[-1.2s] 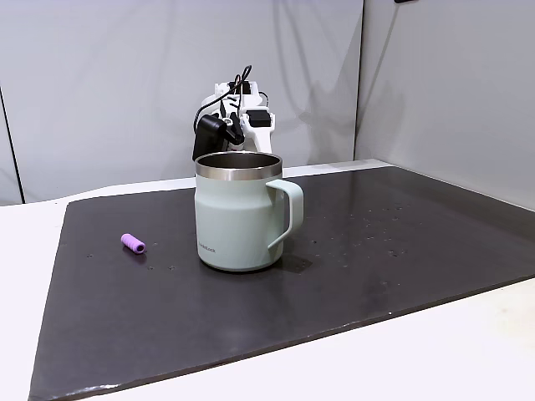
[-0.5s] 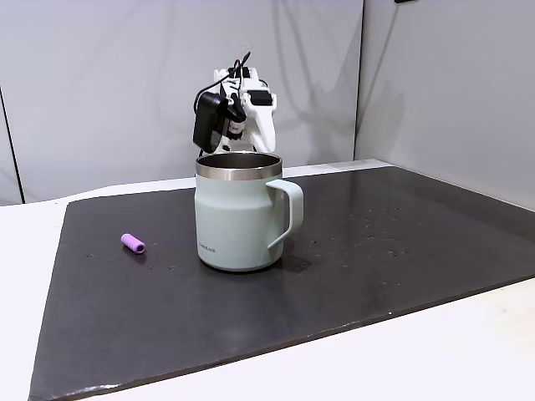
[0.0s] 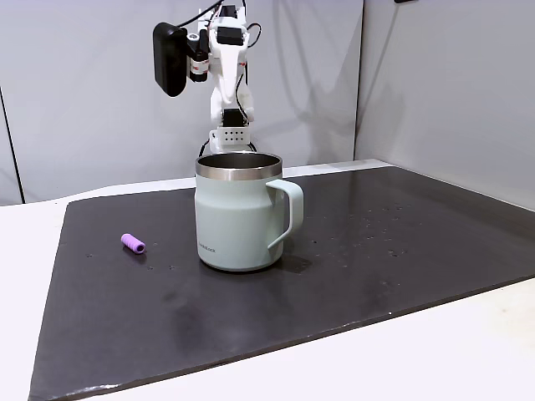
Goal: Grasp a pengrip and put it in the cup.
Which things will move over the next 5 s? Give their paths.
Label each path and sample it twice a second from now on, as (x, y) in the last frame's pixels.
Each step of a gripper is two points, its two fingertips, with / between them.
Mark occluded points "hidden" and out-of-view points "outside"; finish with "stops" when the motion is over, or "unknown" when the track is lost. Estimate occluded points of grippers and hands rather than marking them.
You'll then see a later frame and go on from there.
purple pen grip: (133, 243) (133, 243) (133, 243) (133, 243) (133, 243) (133, 243) (134, 243) (138, 216) (168, 130) (225, 90) hidden
white robot gripper: (229, 102)/(229, 103) (170, 118)/(174, 122) (126, 149)/(140, 152) (106, 191)/(128, 190) (107, 228)/(130, 221) (116, 249)/(134, 238) (124, 249)/(134, 239) (132, 218)/(136, 213) (163, 131)/(166, 128) (221, 90)/(222, 88) (241, 103)/(240, 98)

